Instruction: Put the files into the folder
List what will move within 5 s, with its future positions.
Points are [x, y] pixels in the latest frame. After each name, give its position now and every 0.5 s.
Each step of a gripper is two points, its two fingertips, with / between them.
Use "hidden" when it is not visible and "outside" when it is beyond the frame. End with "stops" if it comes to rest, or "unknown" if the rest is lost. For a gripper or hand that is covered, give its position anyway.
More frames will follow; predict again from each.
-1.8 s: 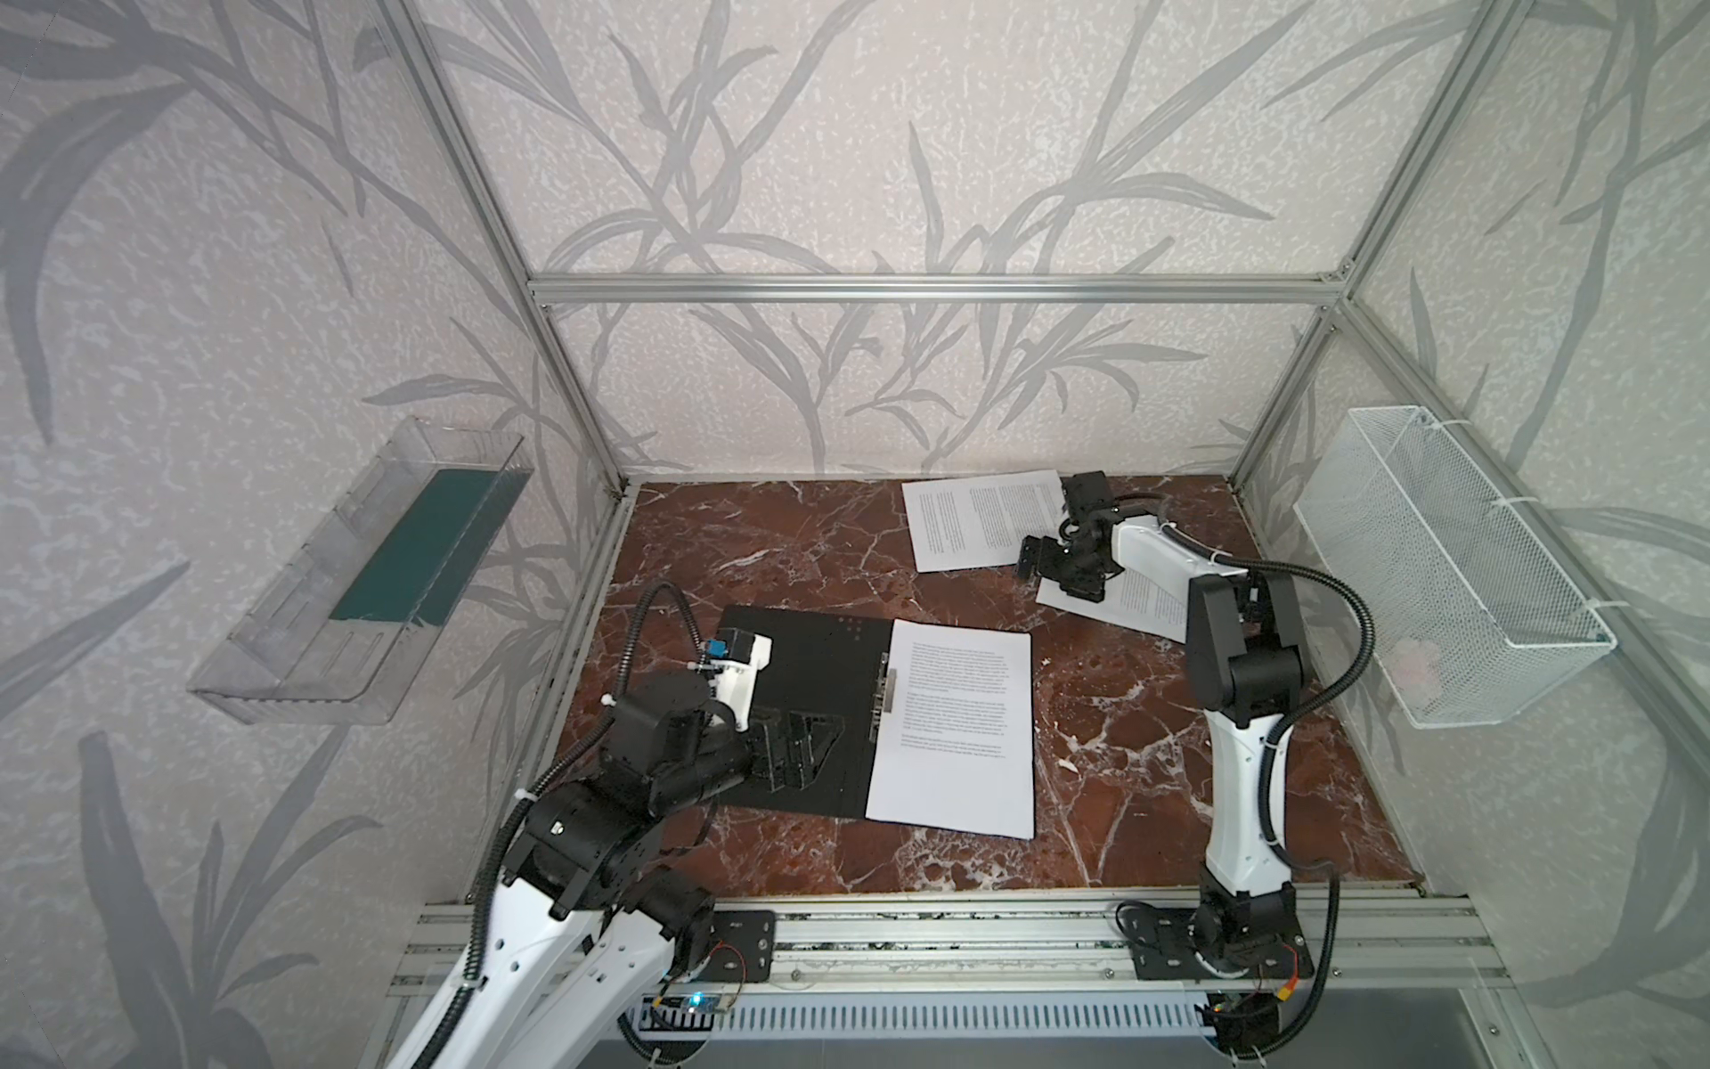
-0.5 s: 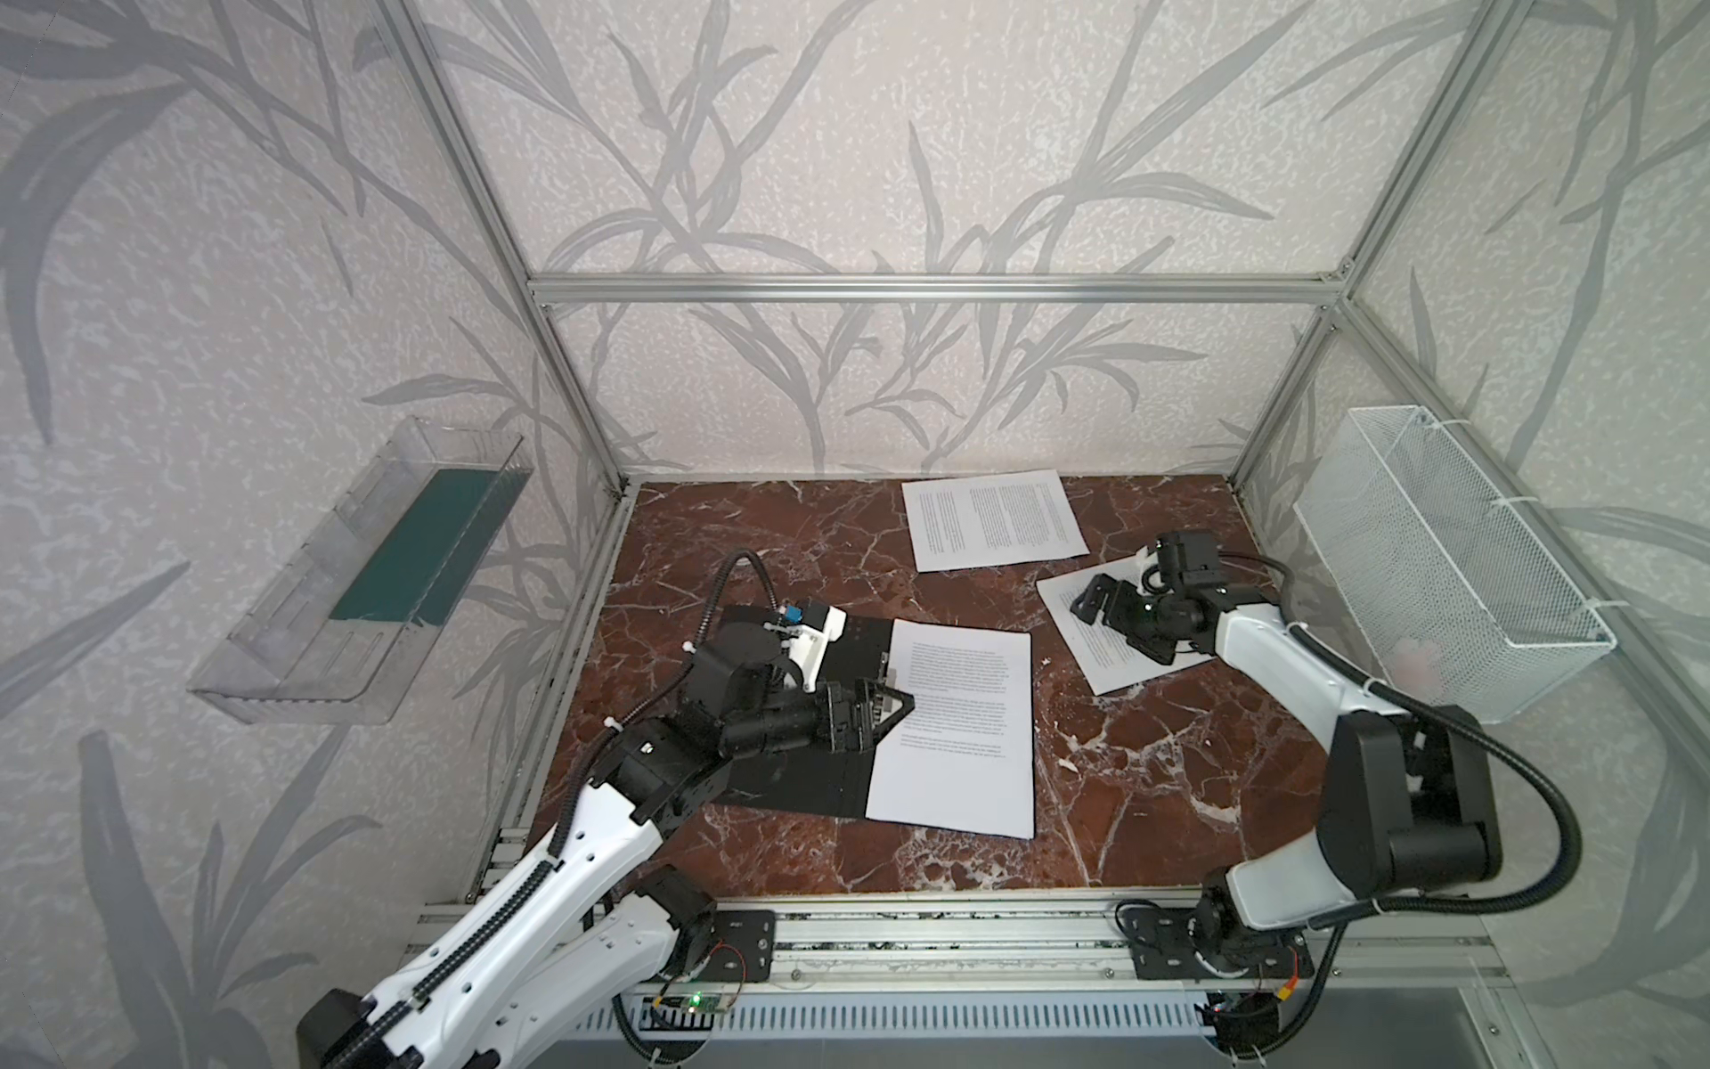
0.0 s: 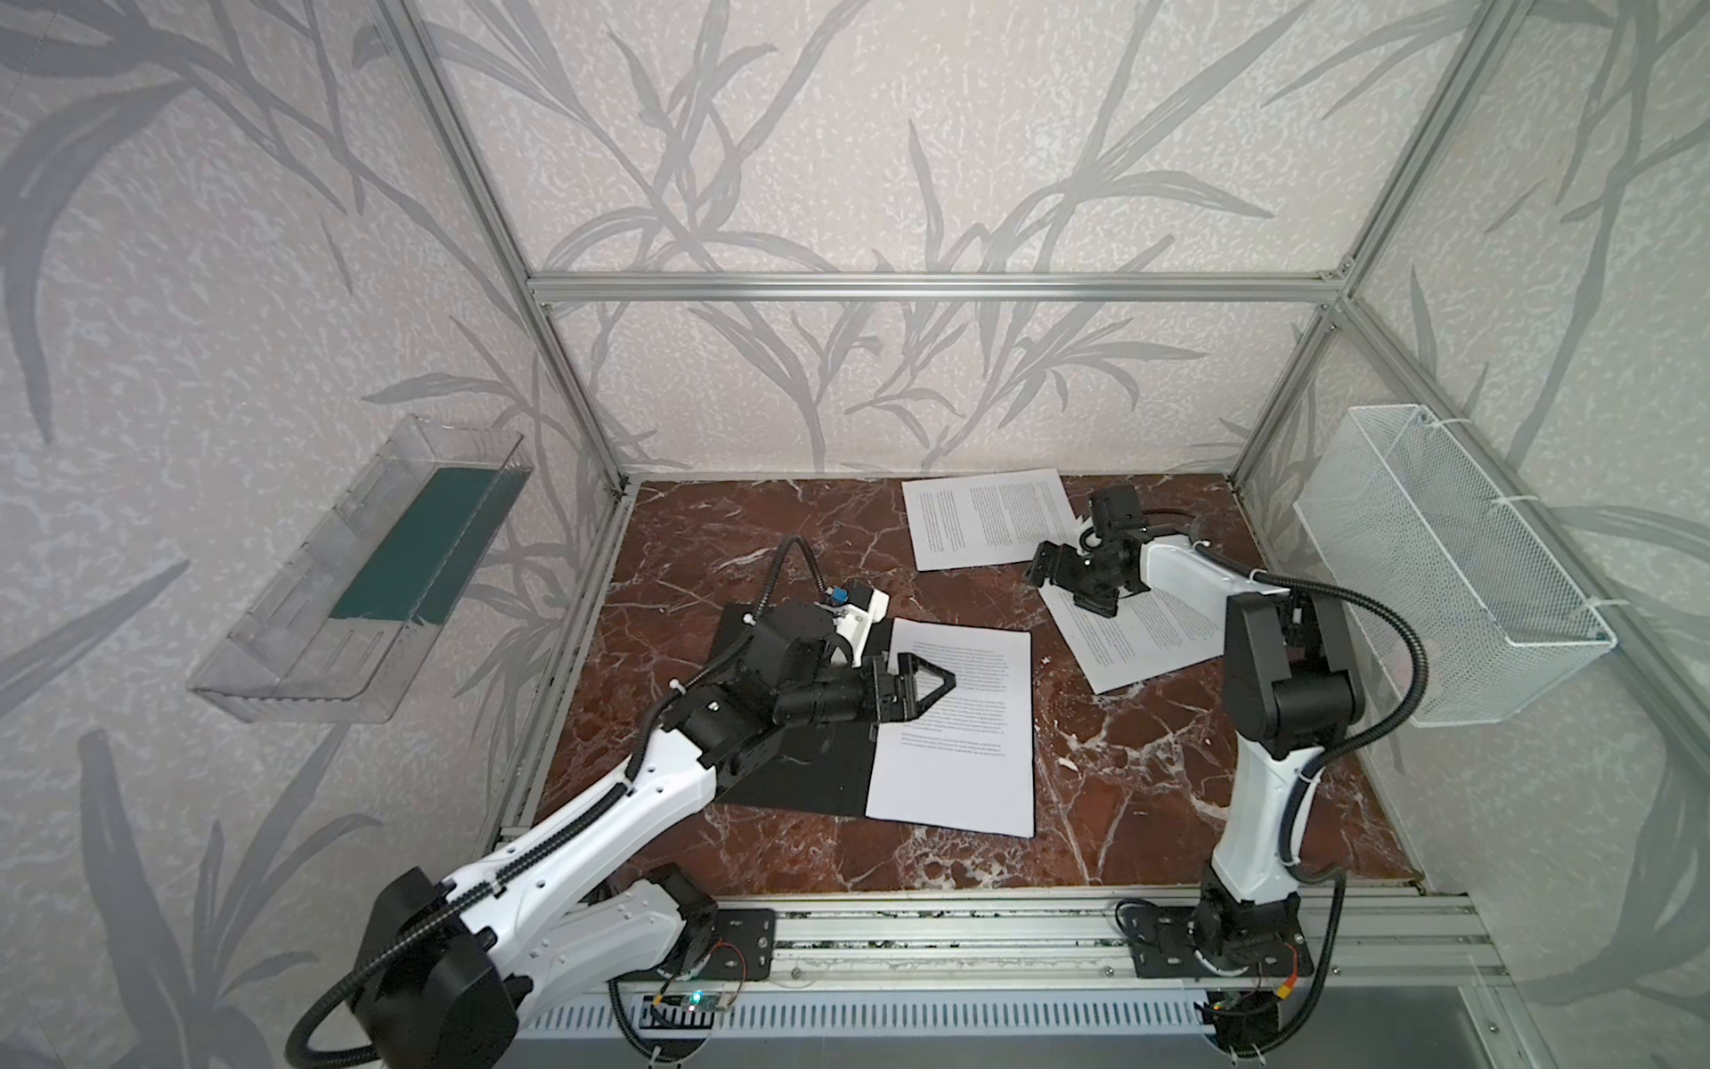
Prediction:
printed white paper sheet: [1133, 617] [1146, 633] [1162, 679] [1162, 679] [1162, 679] [1161, 676] [1162, 671] [1167, 669] [1091, 617] [930, 636] [887, 659]
robot's left gripper: [905, 686]/[953, 682] [931, 667]/[980, 661] [975, 665]/[1028, 663] [1043, 667]/[1100, 676] [1063, 679]/[1113, 688] [1081, 693]/[1130, 698] [1091, 680]/[1128, 677] [1103, 670]/[1107, 670] [1076, 630]/[1079, 629] [875, 678]/[876, 677] [821, 734]/[823, 733]
robot's right gripper: [1025, 577]/[1076, 600] [1036, 620]/[1085, 647] [1108, 689]/[1154, 730] [1161, 677]/[1196, 731] [1172, 687]/[1209, 744] [1167, 686]/[1199, 742] [1164, 682]/[1194, 738] [1165, 682]/[1197, 738] [1172, 654]/[1208, 696] [1085, 666]/[1132, 688] [977, 680]/[1027, 684]

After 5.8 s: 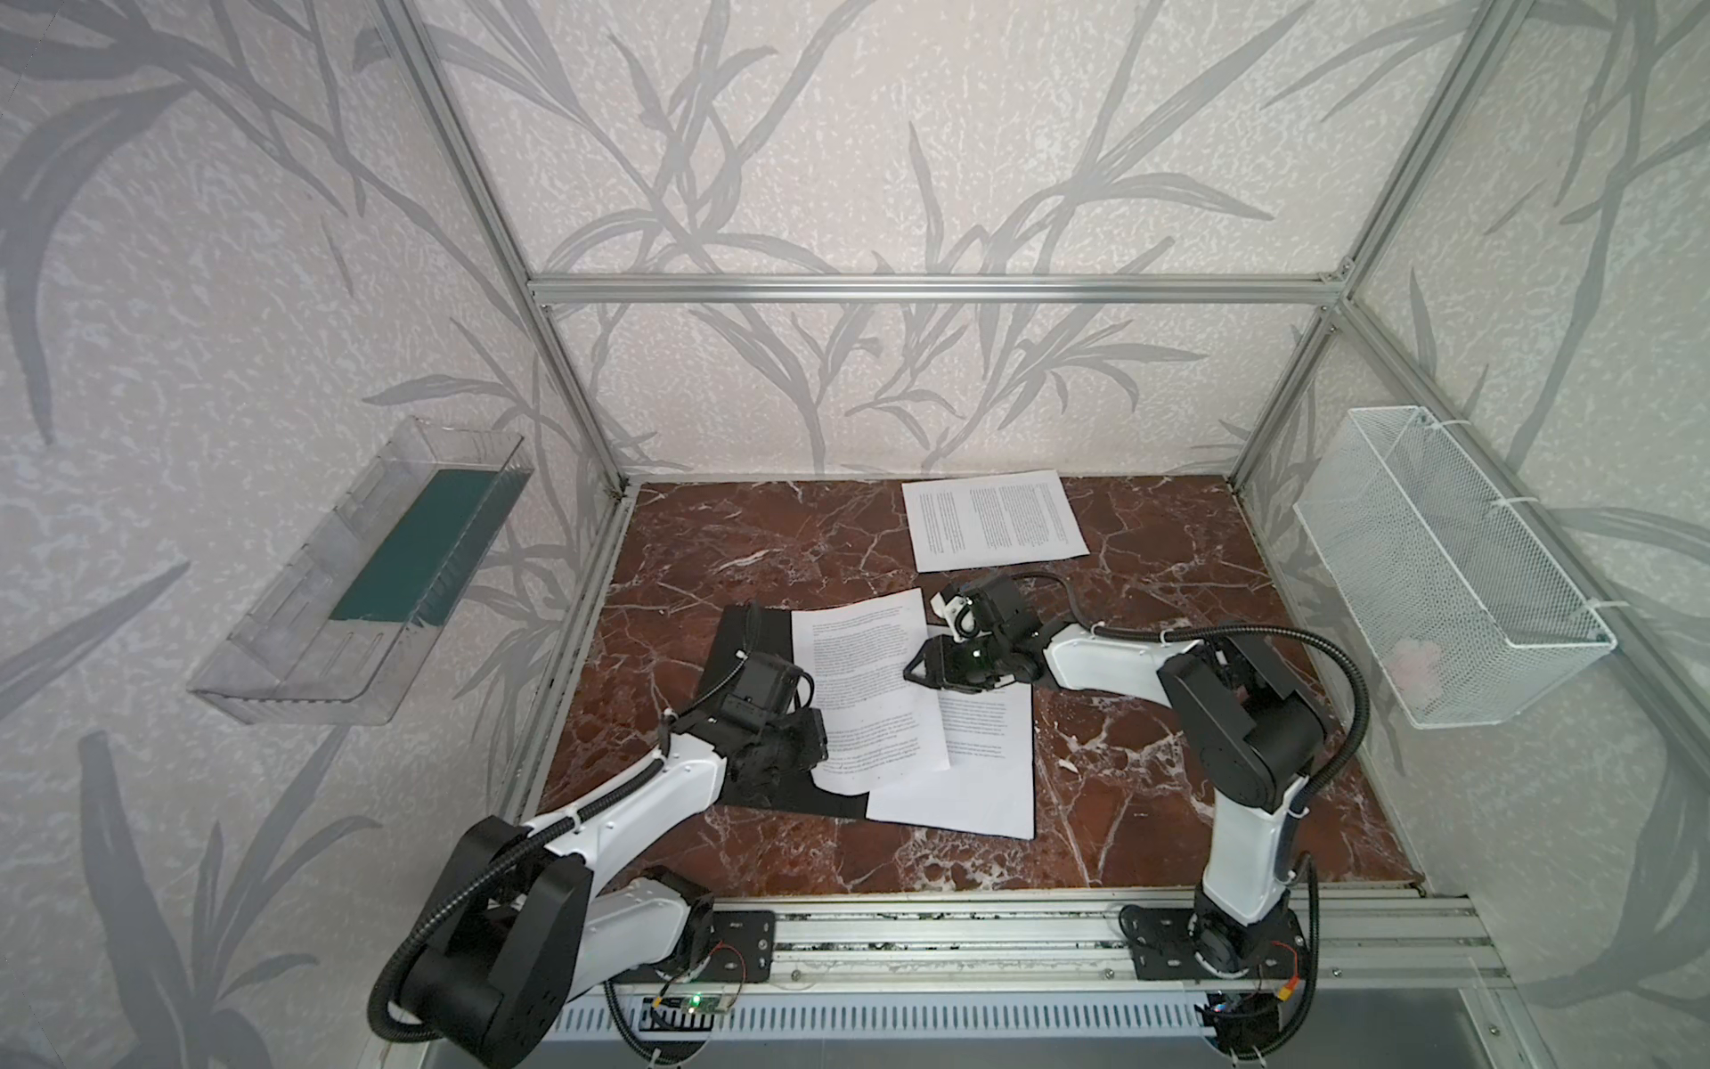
printed white paper sheet: [871, 690] [900, 677] [934, 691] [955, 715] stops
robot's left gripper: [819, 747]/[820, 746] [806, 749]/[839, 737] [790, 693]/[847, 678] [773, 708]/[836, 707] stops
robot's right gripper: [903, 673]/[926, 677] [919, 669]/[921, 669] [999, 694]/[1001, 695] [1009, 699]/[1011, 700] [999, 708]/[1002, 708] [997, 710]/[999, 711] [994, 715]/[996, 716] [994, 715]/[997, 715] [995, 714]/[999, 715] [995, 714]/[1001, 716] [989, 700]/[1042, 714]

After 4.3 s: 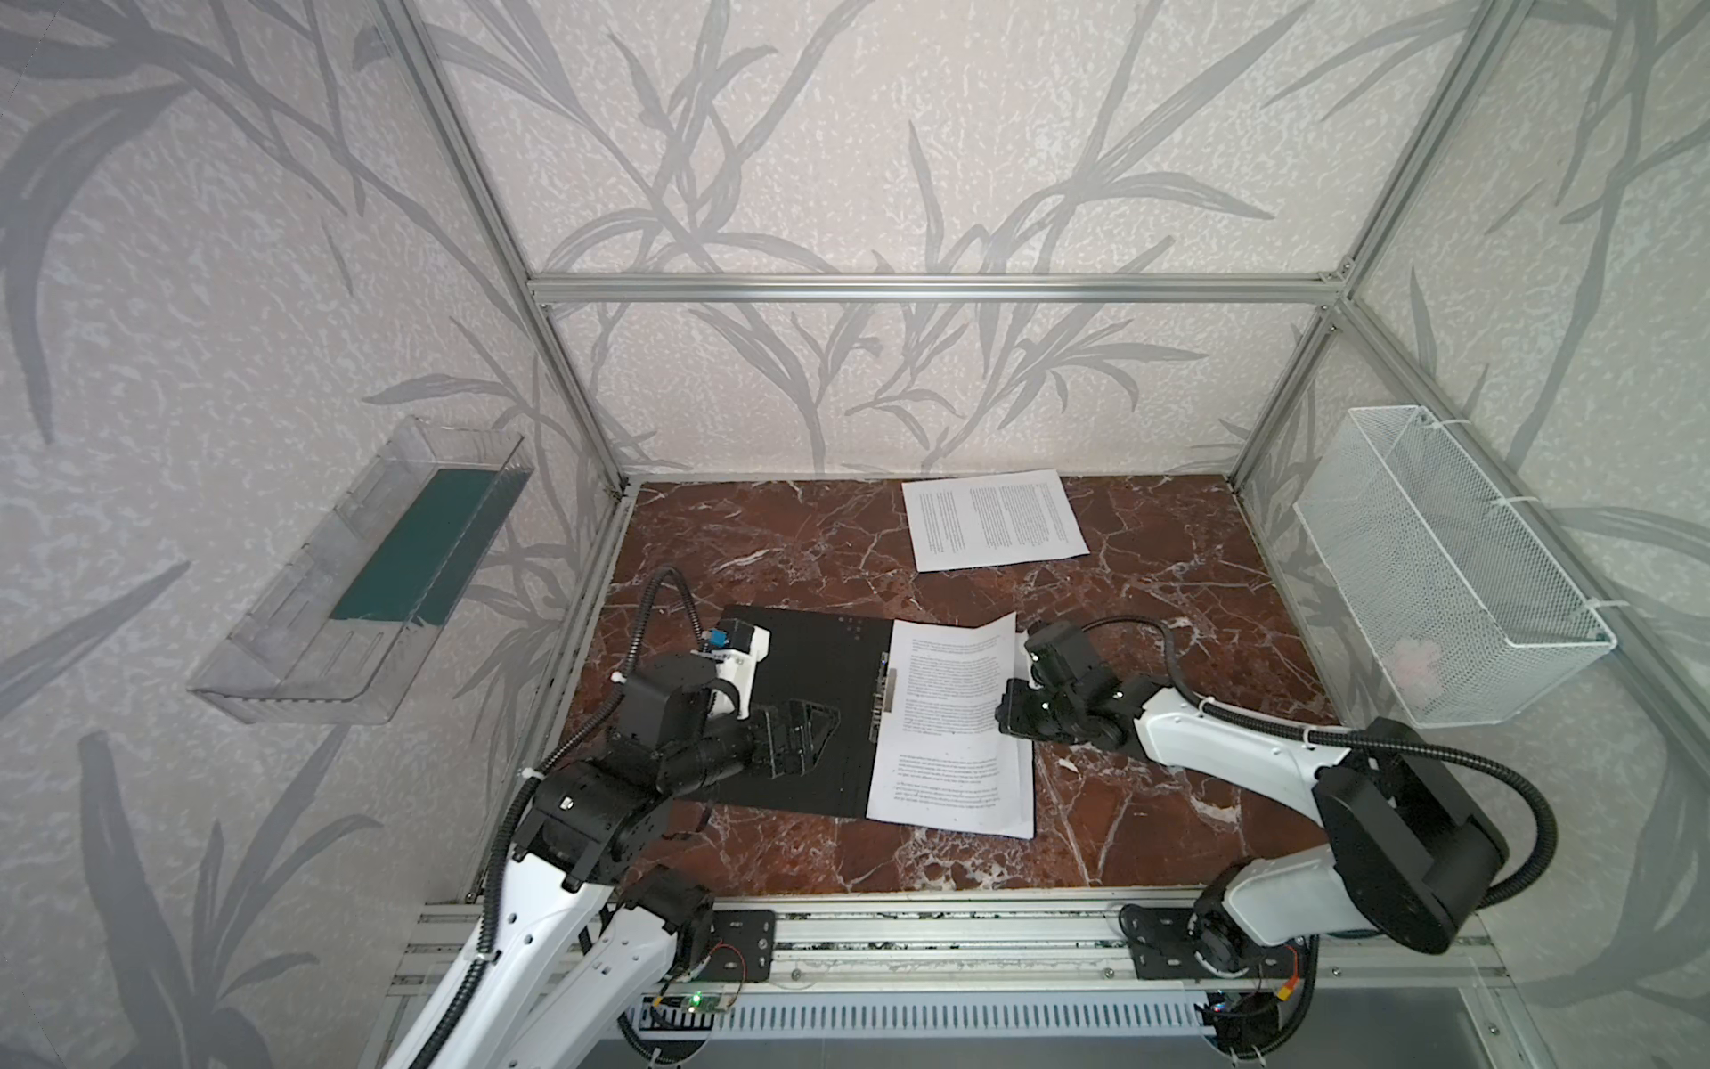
printed white paper sheet: [991, 521] [991, 521] [991, 521] [991, 521] [991, 521] [982, 516] [976, 515] [977, 520] [978, 523] [958, 547] [906, 575]
robot's right gripper: [995, 714]/[999, 715] [987, 712]/[1011, 717] [1032, 641]/[1088, 667] [1055, 573]/[1090, 606] [1060, 534]/[1087, 566] [1059, 519]/[1076, 545] [1058, 505]/[1068, 526] [1058, 516]/[1068, 533] [1064, 530]/[1065, 532] [1016, 466]/[1018, 467] [895, 505]/[897, 504]

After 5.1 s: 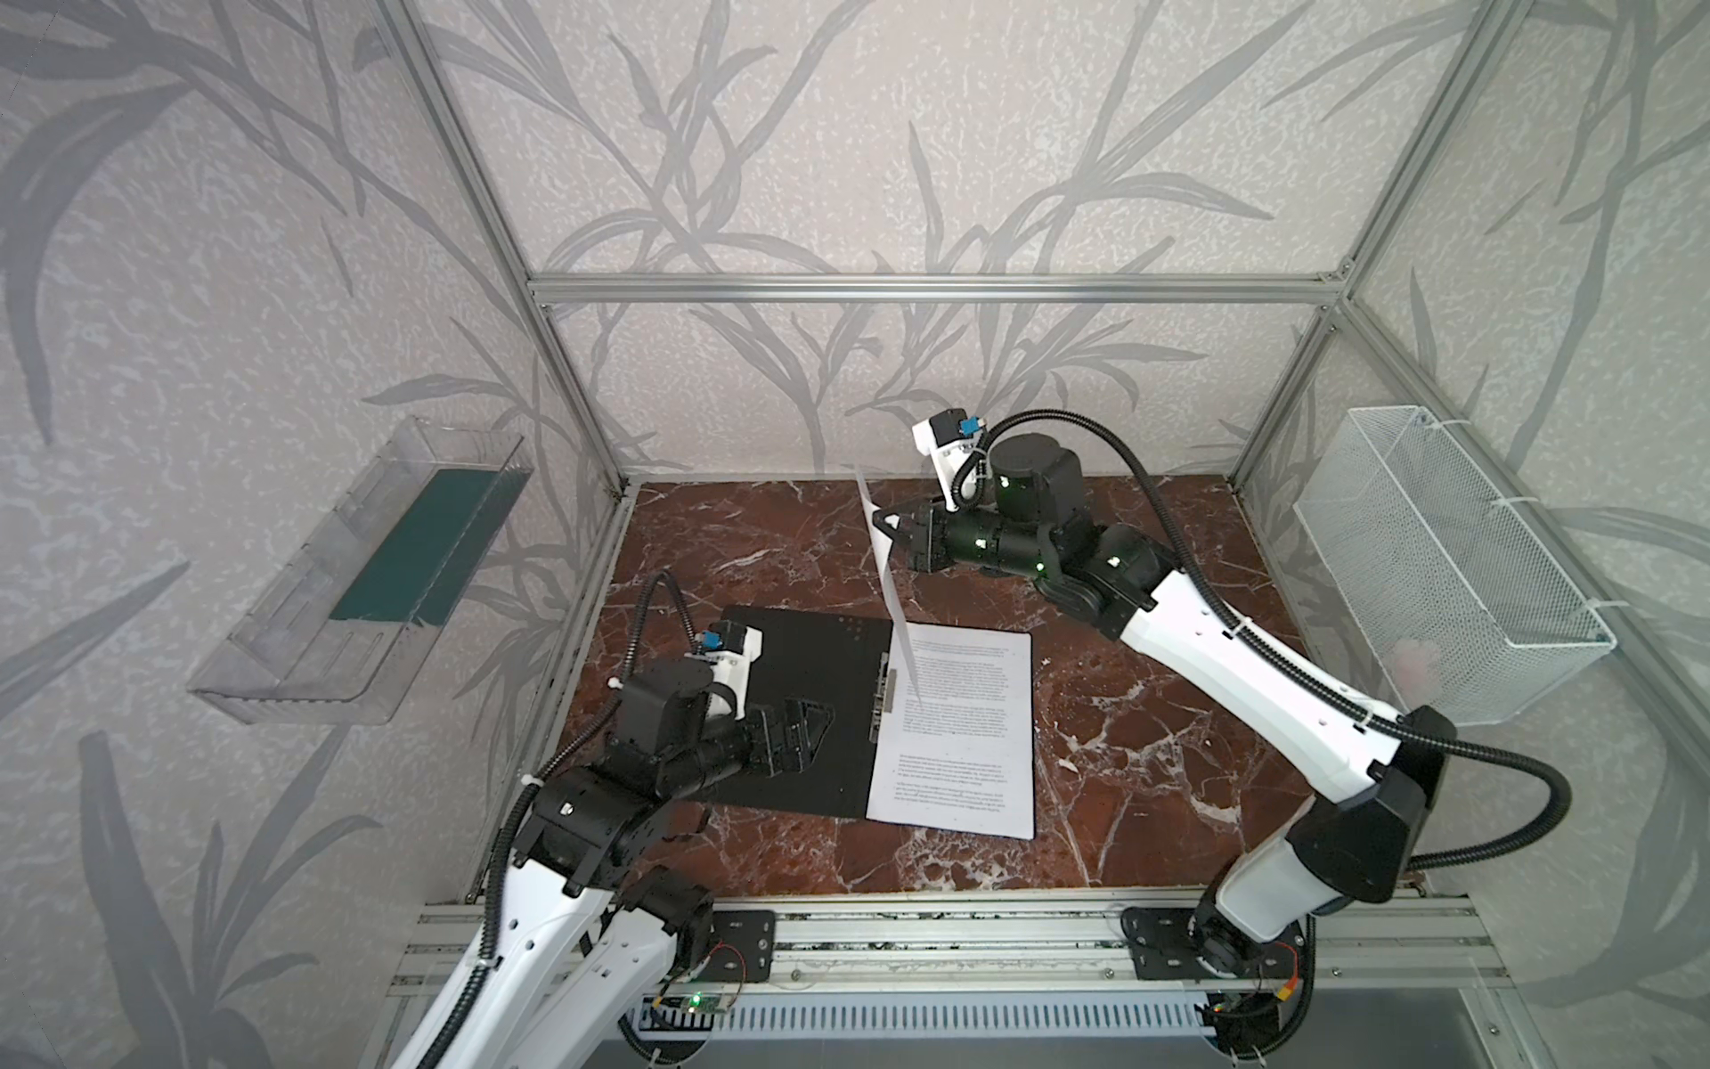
printed white paper sheet: [890, 583] [858, 655] [892, 698] [868, 719] [863, 715] [863, 722] [863, 722] [863, 722] [863, 722] [863, 722] [879, 714]
robot's left gripper: [770, 711]/[833, 711] [740, 700]/[805, 696] [789, 722]/[845, 708] [793, 745]/[846, 723] [793, 762]/[846, 736] [789, 770]/[843, 743] [790, 768]/[843, 742] [791, 767]/[844, 741] [791, 766]/[844, 740] [792, 767]/[845, 740] [805, 727]/[854, 705]
robot's right gripper: [876, 514]/[879, 513] [904, 564]/[906, 564] [965, 608]/[967, 609] [922, 614]/[924, 615] [901, 606]/[925, 611] [930, 666]/[974, 670] [913, 715]/[953, 718] [901, 721]/[930, 729] [898, 722]/[917, 730] [896, 718]/[907, 723] [918, 703]/[920, 703]

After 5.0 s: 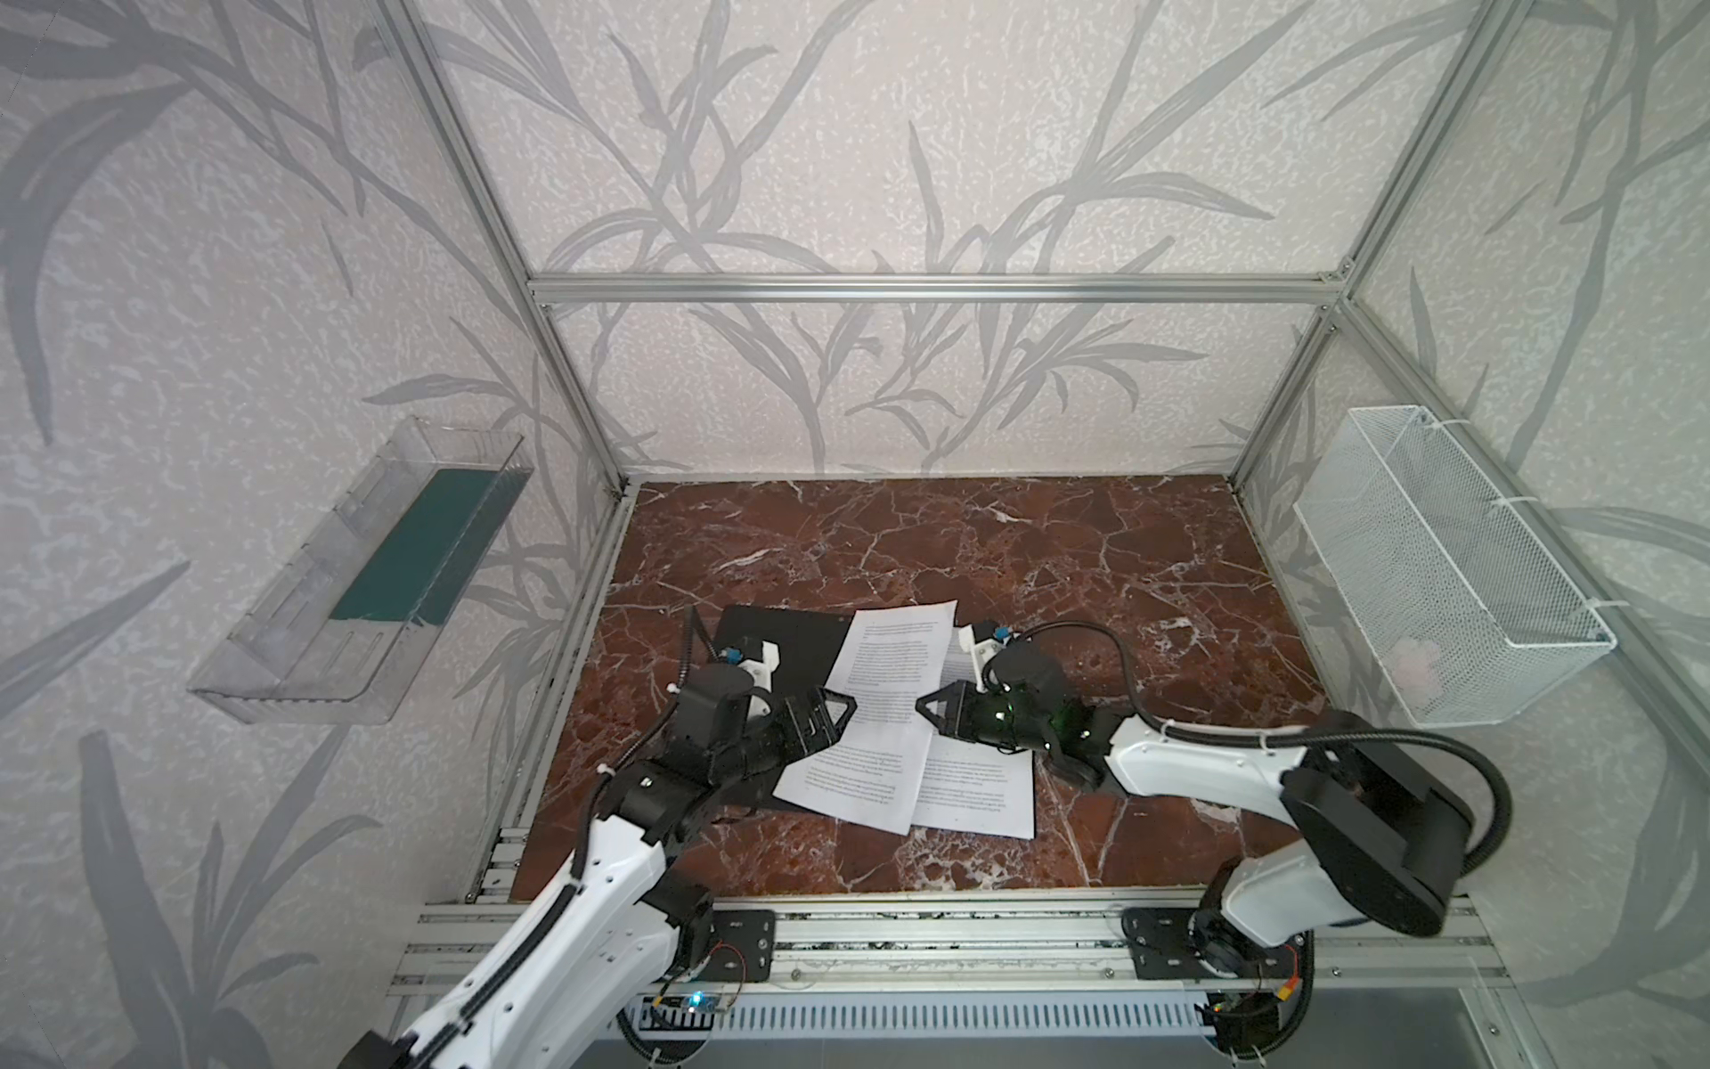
printed white paper sheet: [879, 714] [944, 711] [961, 727] [958, 721] stops
robot's right gripper: [918, 703]/[920, 703] [1014, 706]/[1016, 707] [1017, 723]/[1020, 723] [1009, 711]/[1011, 711] [1005, 706]/[1006, 706] [996, 702]/[998, 703] stops

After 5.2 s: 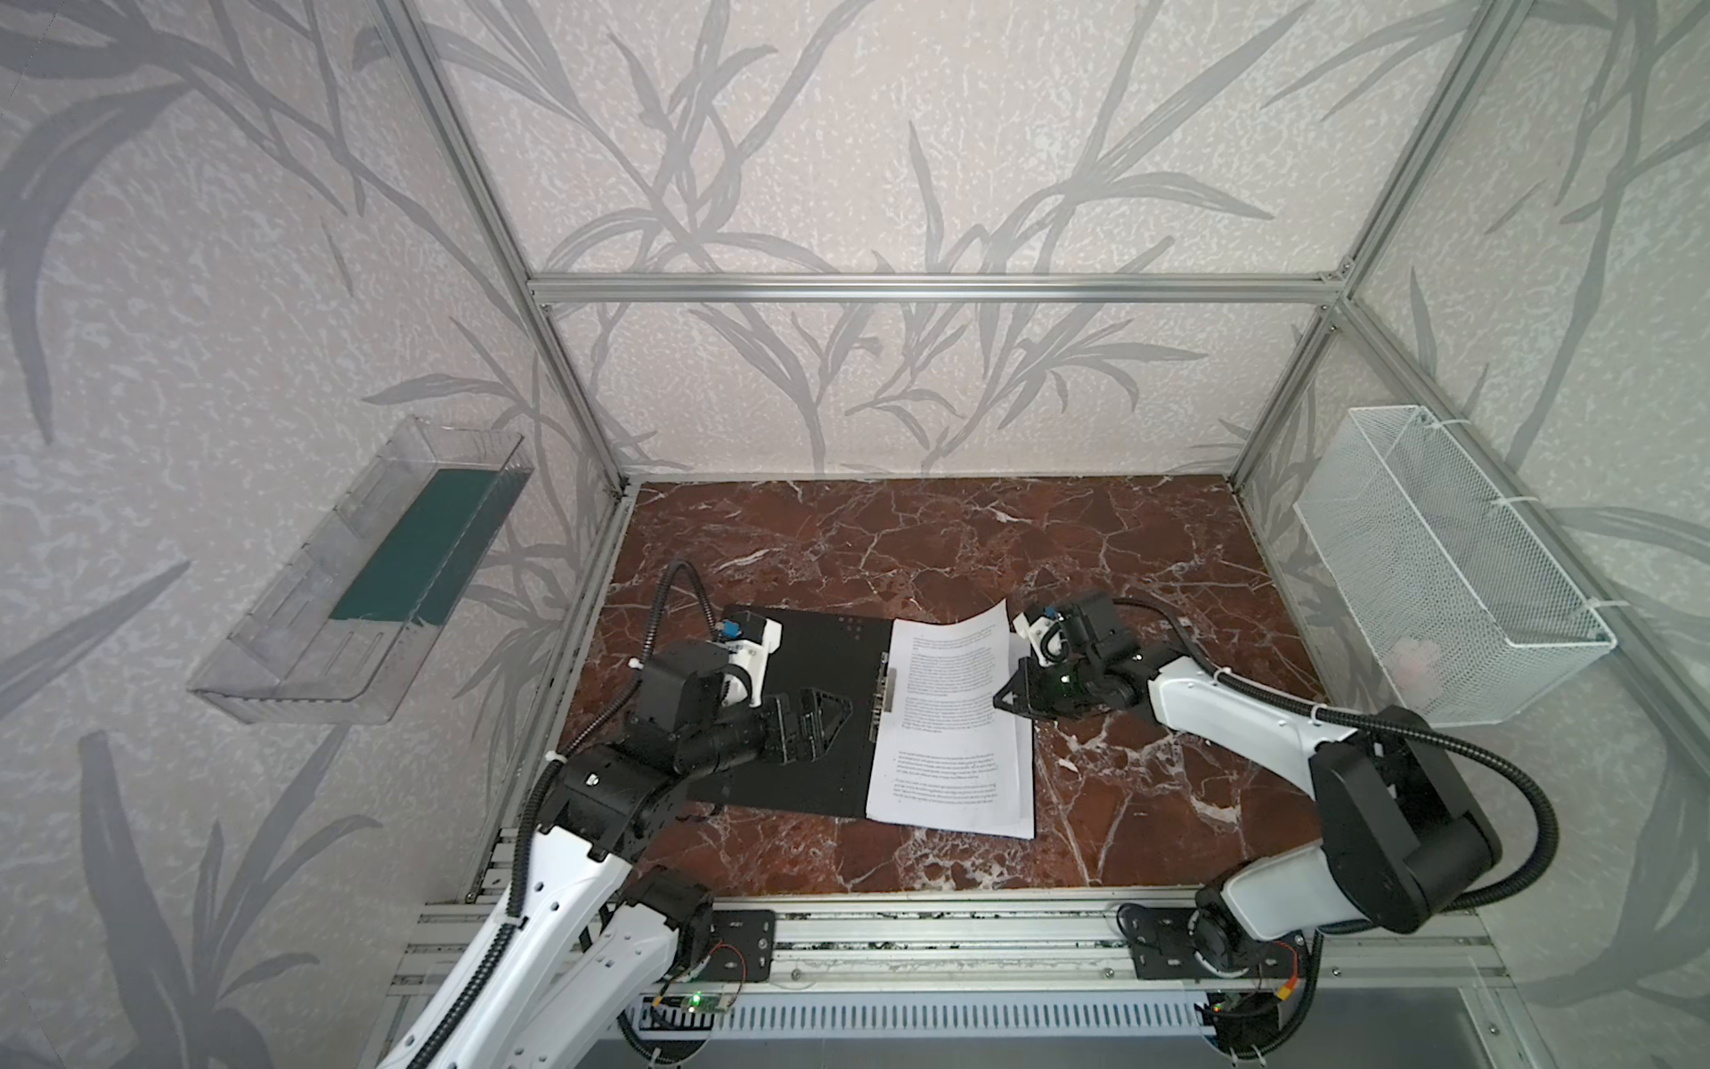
printed white paper sheet: [949, 719] [951, 722] [954, 724] [954, 724] [967, 722] [1018, 717] stops
black clip folder: [868, 716] [868, 716] [868, 716] [868, 716] [879, 714] [921, 718] [934, 721] stops
robot's left gripper: [792, 707]/[850, 707] [793, 707]/[851, 705] [838, 721]/[893, 708] [857, 721]/[914, 711] [886, 717]/[941, 710] [933, 720]/[988, 712] [926, 701]/[981, 691] [925, 672]/[970, 657] [935, 669]/[975, 652] [944, 661]/[980, 642] [951, 655]/[984, 636]
robot's right gripper: [994, 702]/[996, 703] [985, 701]/[1005, 705] [1011, 685]/[1064, 701] [1006, 695]/[1056, 713] [1011, 673]/[1055, 699] [1040, 643]/[1082, 676] [1073, 624]/[1121, 655] [1069, 684]/[1110, 705] [1063, 668]/[1097, 683] stops

